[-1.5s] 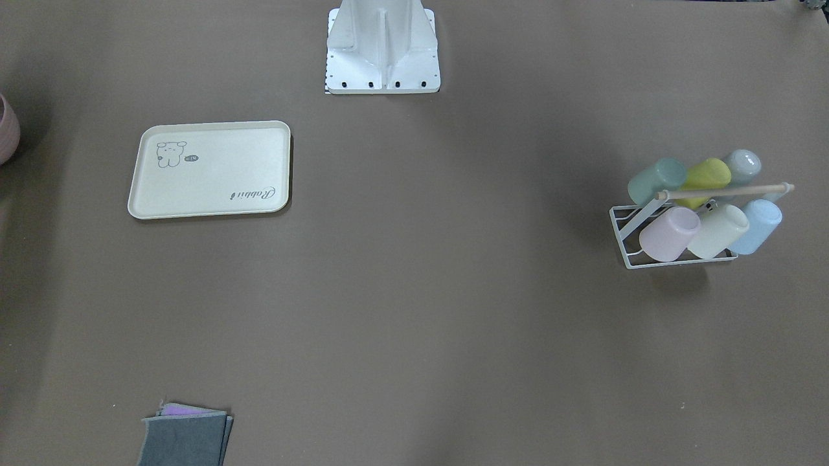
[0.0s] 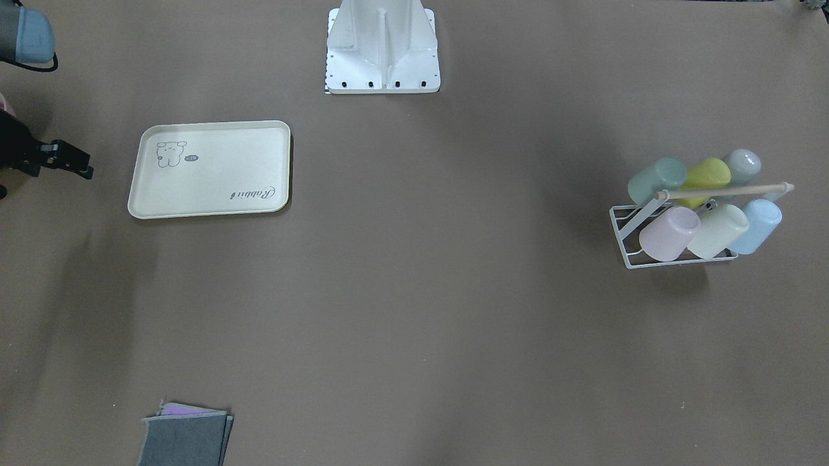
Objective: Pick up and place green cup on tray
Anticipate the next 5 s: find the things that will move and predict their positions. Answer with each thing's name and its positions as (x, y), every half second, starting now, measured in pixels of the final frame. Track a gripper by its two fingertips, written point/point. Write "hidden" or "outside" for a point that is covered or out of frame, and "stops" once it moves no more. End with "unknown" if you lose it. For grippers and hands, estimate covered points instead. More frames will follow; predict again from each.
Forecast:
robot's left gripper: outside outside outside outside outside outside outside/(821, 131) (793, 138)/(744, 123) (721, 124)/(678, 111) (655, 102)/(616, 90) (611, 89)/(573, 81)
robot's right gripper: (90, 175)/(41, 173) (124, 175)/(77, 176) (140, 177)/(96, 181) (145, 183)/(105, 187) (144, 184)/(116, 187) (142, 184)/(122, 186) (142, 185)/(124, 187) (137, 186)/(131, 186) (136, 186)/(133, 186) (137, 185)/(134, 185) (145, 176)/(143, 176)

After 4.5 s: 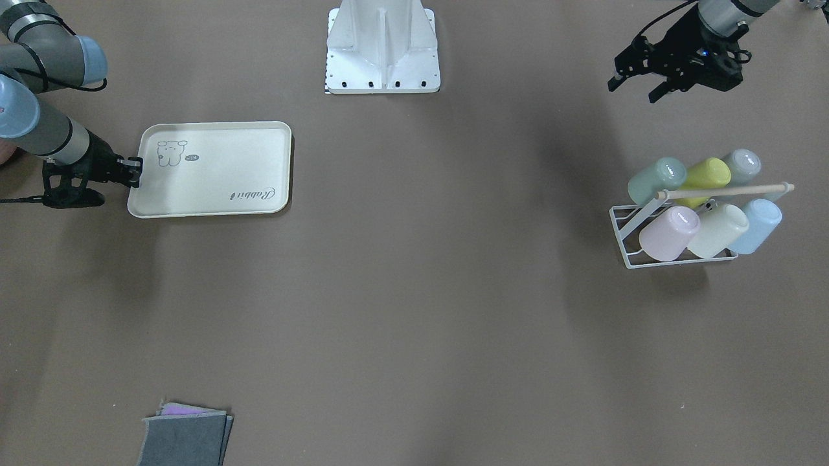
cream rectangular tray: (210, 170) (215, 164) (220, 160) (237, 165) (254, 170) (295, 177) (347, 176) (386, 176) (407, 176) (429, 176) (431, 178)
robot's left gripper: (651, 100)/(613, 89) (609, 89)/(571, 81) (603, 90)/(564, 80) (623, 107)/(584, 89) (643, 113)/(615, 97) (643, 112)/(633, 105) (637, 112)/(653, 111) (629, 112)/(660, 113) (634, 127)/(667, 125) (638, 139)/(671, 135) (645, 146)/(676, 140)
robot's right gripper: (137, 185)/(135, 185) (145, 176)/(143, 176) (141, 169)/(139, 169) (137, 166)/(135, 166) (163, 180)/(161, 181) (217, 194)/(214, 194) (273, 193)/(271, 193) (318, 189)/(316, 189) (345, 191)/(343, 192) (357, 191)/(355, 191) (357, 192)/(355, 192)

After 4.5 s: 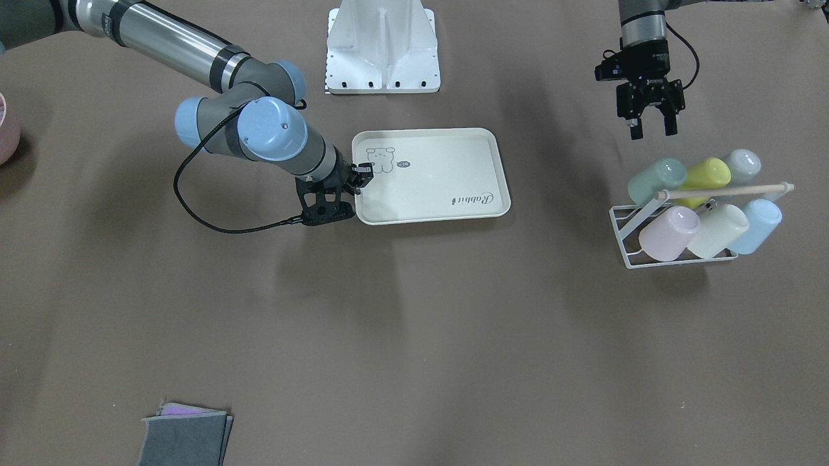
robot's left gripper: (639, 139)/(672, 136) (645, 146)/(676, 140) (629, 143)/(661, 139) (619, 138)/(658, 136) (623, 141)/(663, 139) (631, 146)/(671, 143) (636, 153)/(672, 149) (632, 155)/(668, 151) (620, 155)/(658, 152) (624, 157)/(664, 153) (626, 162)/(665, 159)
robot's right gripper: (357, 191)/(355, 191) (357, 192)/(355, 192) (357, 192)/(355, 193) (356, 193)/(350, 194) (351, 200)/(313, 205) (300, 194)/(258, 201) (226, 185)/(185, 195) (166, 184)/(124, 196) (132, 189)/(89, 204) (75, 199)/(25, 212) outside

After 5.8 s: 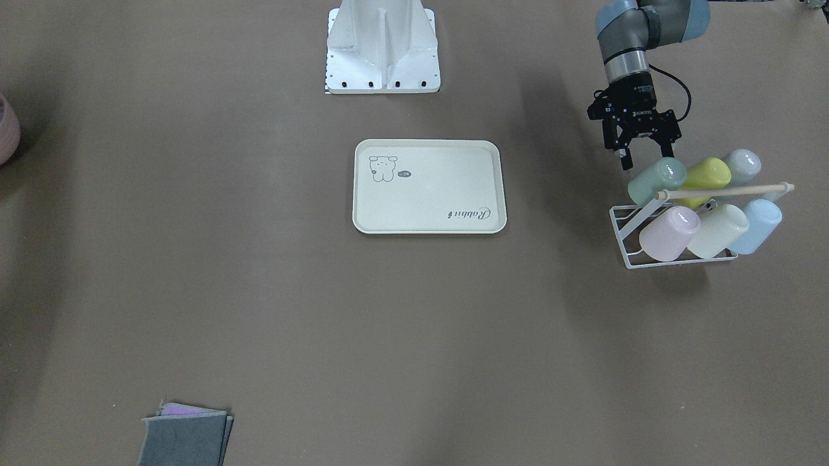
robot's left gripper: (631, 169)/(669, 164) (631, 173)/(670, 168) (632, 176)/(670, 171) (634, 180)/(672, 174) (632, 185)/(670, 178) (632, 187)/(671, 180) (636, 188)/(674, 181) (639, 190)/(678, 182) (639, 193)/(675, 185) (641, 195)/(673, 189) (640, 196)/(669, 190)

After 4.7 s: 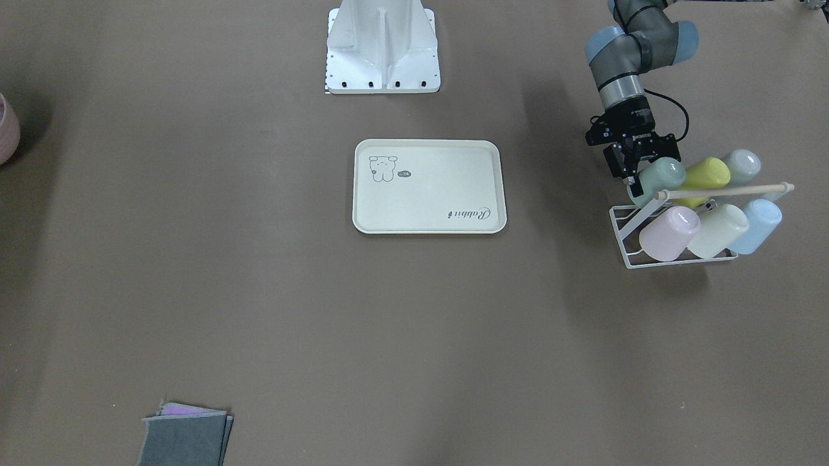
green cup: (657, 181) (654, 180) (651, 180) (651, 178) (655, 176) (659, 173) (662, 170) (664, 165) (666, 157) (665, 153) (656, 151)
white wire rack with wooden handle: (693, 224) (691, 223) (689, 222) (686, 221) (684, 221) (681, 221) stops
yellow cup: (701, 183) (698, 181) (694, 180) (691, 179) (688, 179) (685, 180) (682, 180) stops
grey cup: (734, 172) (730, 171) (726, 169) (722, 167) (719, 166) (716, 166) (713, 165) stops
light blue cup: (754, 227) (752, 224) (749, 222) (746, 220) (744, 219) (742, 218) stops
robot's left gripper: (641, 196)/(671, 189) (638, 195)/(666, 190) (635, 193)/(664, 189) (633, 191)/(664, 187) (636, 189)/(667, 186) (641, 186)/(673, 184) (643, 181)/(675, 180) (645, 174)/(678, 173) (648, 165)/(679, 167) (649, 159)/(667, 167) (653, 151)/(654, 165)

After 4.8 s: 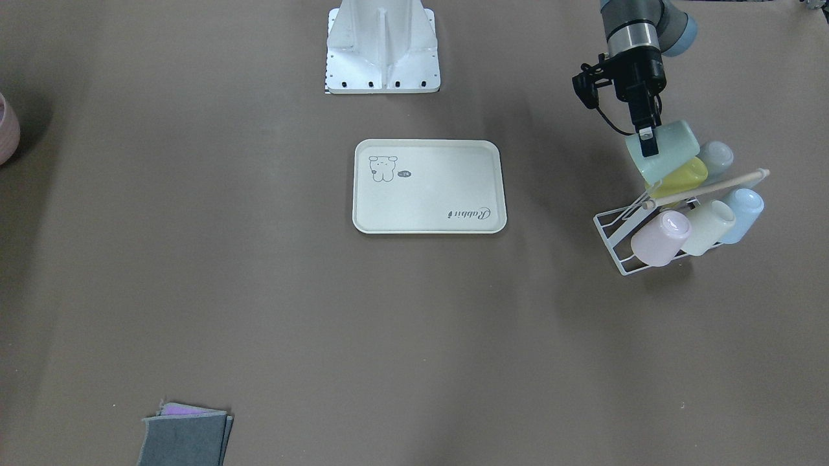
green cup: (662, 151) (646, 151) (628, 151) (595, 149) (547, 159) (508, 170) (488, 181) (476, 190) (474, 194) (468, 194) (462, 194)
robot's left gripper: (651, 155)/(659, 166) (652, 150)/(640, 164) (638, 153)/(612, 163) (610, 154)/(578, 159) (553, 169)/(520, 170) (525, 182)/(492, 181) (495, 198)/(462, 194) (491, 203)/(459, 199) (488, 205)/(457, 200) (484, 205)/(452, 200) (478, 205)/(442, 199)

